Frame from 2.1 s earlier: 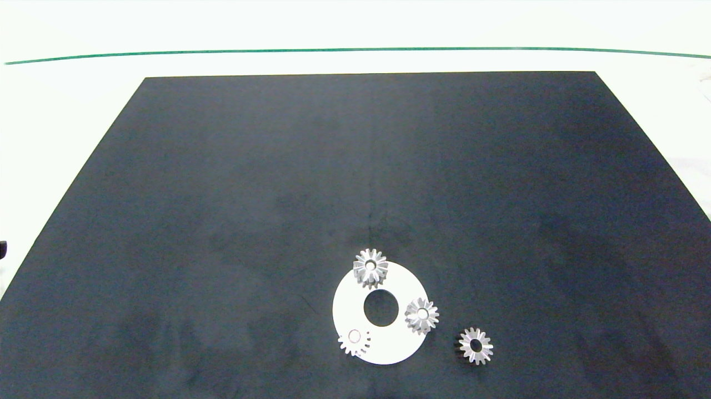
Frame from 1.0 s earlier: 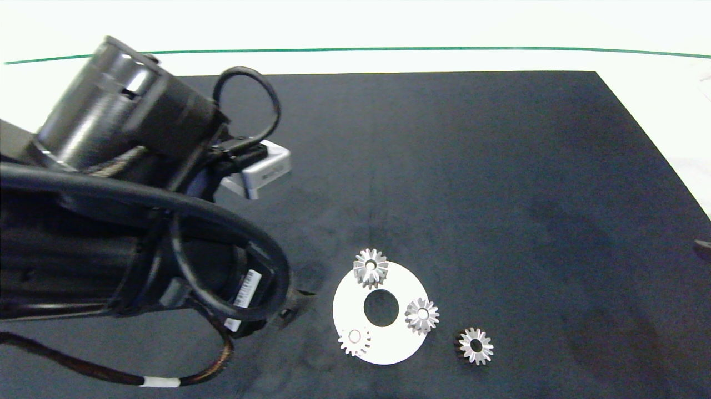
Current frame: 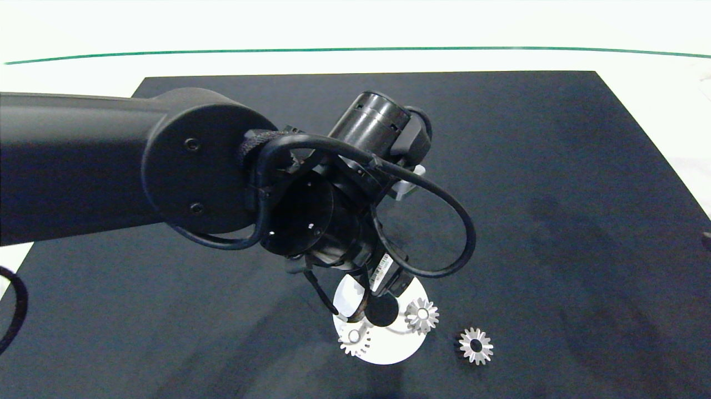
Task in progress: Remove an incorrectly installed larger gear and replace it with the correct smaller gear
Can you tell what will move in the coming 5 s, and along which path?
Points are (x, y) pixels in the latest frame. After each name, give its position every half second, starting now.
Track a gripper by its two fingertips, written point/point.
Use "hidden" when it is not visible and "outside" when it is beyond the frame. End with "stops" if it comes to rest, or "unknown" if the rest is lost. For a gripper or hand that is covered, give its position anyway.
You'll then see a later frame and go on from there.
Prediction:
robot's left gripper: (343, 228)/(398, 273) (344, 234)/(395, 277) (344, 235)/(393, 275) (350, 244)/(391, 279) (354, 249)/(387, 278) (357, 254)/(382, 277) (362, 259)/(380, 274) (365, 262)/(377, 273) (363, 257)/(376, 268) (362, 258)/(375, 269) (363, 266)/(375, 277)

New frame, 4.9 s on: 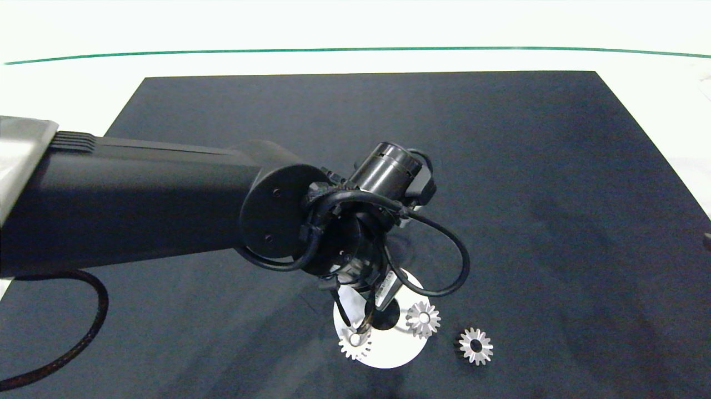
robot's left gripper: (363, 264)/(375, 275) (364, 270)/(376, 281) (365, 264)/(378, 275) (361, 257)/(374, 268) (351, 247)/(365, 258) (320, 225)/(375, 274) (317, 235)/(368, 290) (327, 259)/(372, 314) (321, 259)/(366, 316) (328, 240)/(379, 293) (340, 241)/(390, 290)
robot's right gripper: outside (710, 235)/outside (710, 235)/outside outside outside outside outside outside outside outside outside

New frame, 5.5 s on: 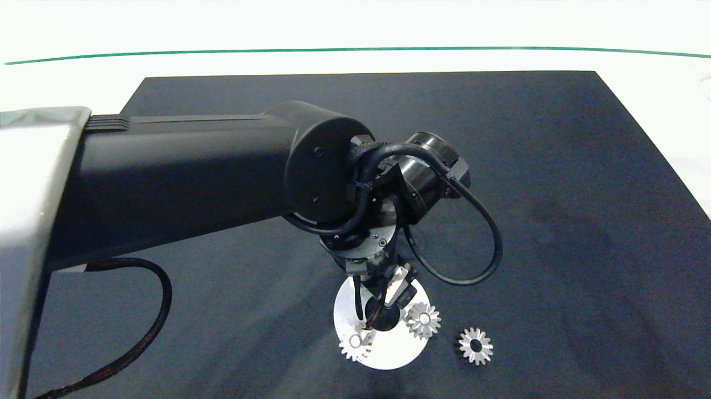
larger silver gear: hidden hidden (372, 272) (372, 272) (372, 272) (374, 273) (375, 277) (375, 277) (375, 270) hidden (273, 232)
robot's left gripper: (343, 243)/(393, 289) (351, 239)/(401, 283) (352, 245)/(401, 290) (355, 251)/(399, 290) (359, 254)/(394, 287) (363, 258)/(392, 284) (366, 261)/(389, 282) (366, 261)/(389, 282) (366, 255)/(389, 277) (349, 240)/(374, 262) (260, 213)/(289, 230)

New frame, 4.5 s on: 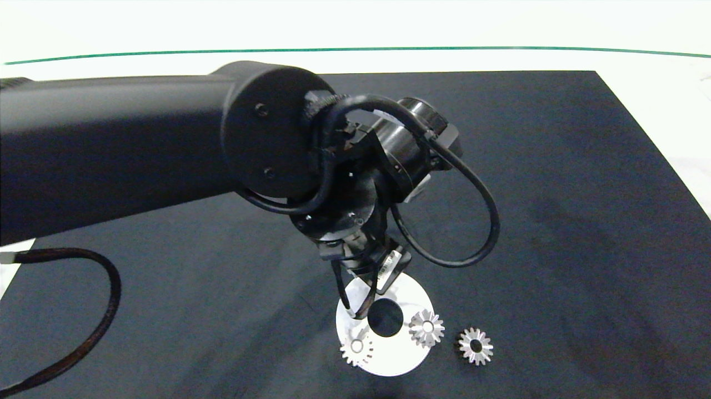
larger silver gear: hidden (273, 233) (273, 224) (294, 246) stops
robot's left gripper: (352, 241)/(377, 262) (264, 215)/(292, 233) (258, 205)/(289, 217) (262, 227)/(291, 240) (225, 206)/(294, 230) (102, 183)/(196, 196) outside/(96, 142) outside outside outside outside
robot's right gripper: outside outside outside outside outside (702, 238)/outside (640, 273)/(703, 229) (535, 322)/(578, 250) (481, 365)/(515, 290) (470, 380)/(501, 307) (446, 369)/(479, 303)

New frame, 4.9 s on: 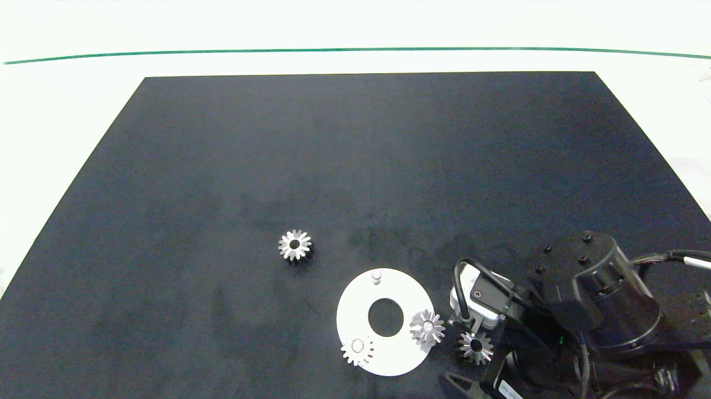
small silver gear: (474, 346) (474, 346) (474, 346) (475, 345) (475, 344) (478, 346) (486, 347) (476, 317) (436, 280) (399, 268) (386, 274)
robot's right gripper: (451, 371)/(484, 303) (446, 374)/(477, 310) (455, 367)/(482, 315) (459, 360)/(482, 317) (458, 351)/(475, 320) (460, 348)/(472, 326) (470, 353)/(479, 335) (474, 327)/(485, 309) (421, 277)/(434, 260) (375, 268)/(388, 253) (369, 276)/(381, 261)

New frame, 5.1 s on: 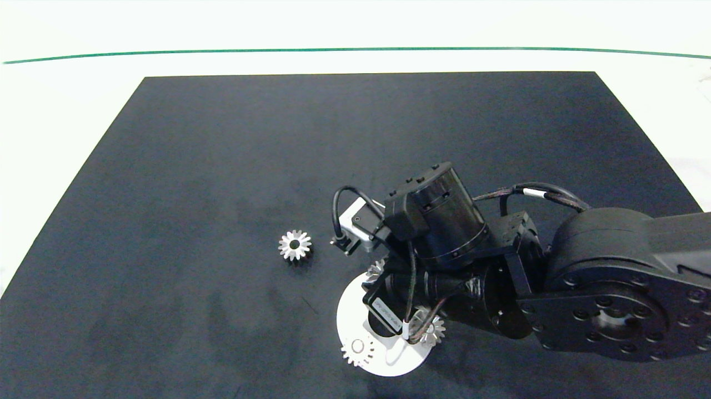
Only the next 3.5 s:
robot's right gripper: (368, 277)/(381, 262) (367, 276)/(379, 261) (367, 275)/(379, 260) (367, 275)/(379, 260) (365, 272)/(377, 258) (347, 288)/(390, 240) (364, 288)/(410, 237) (457, 259)/(517, 211)

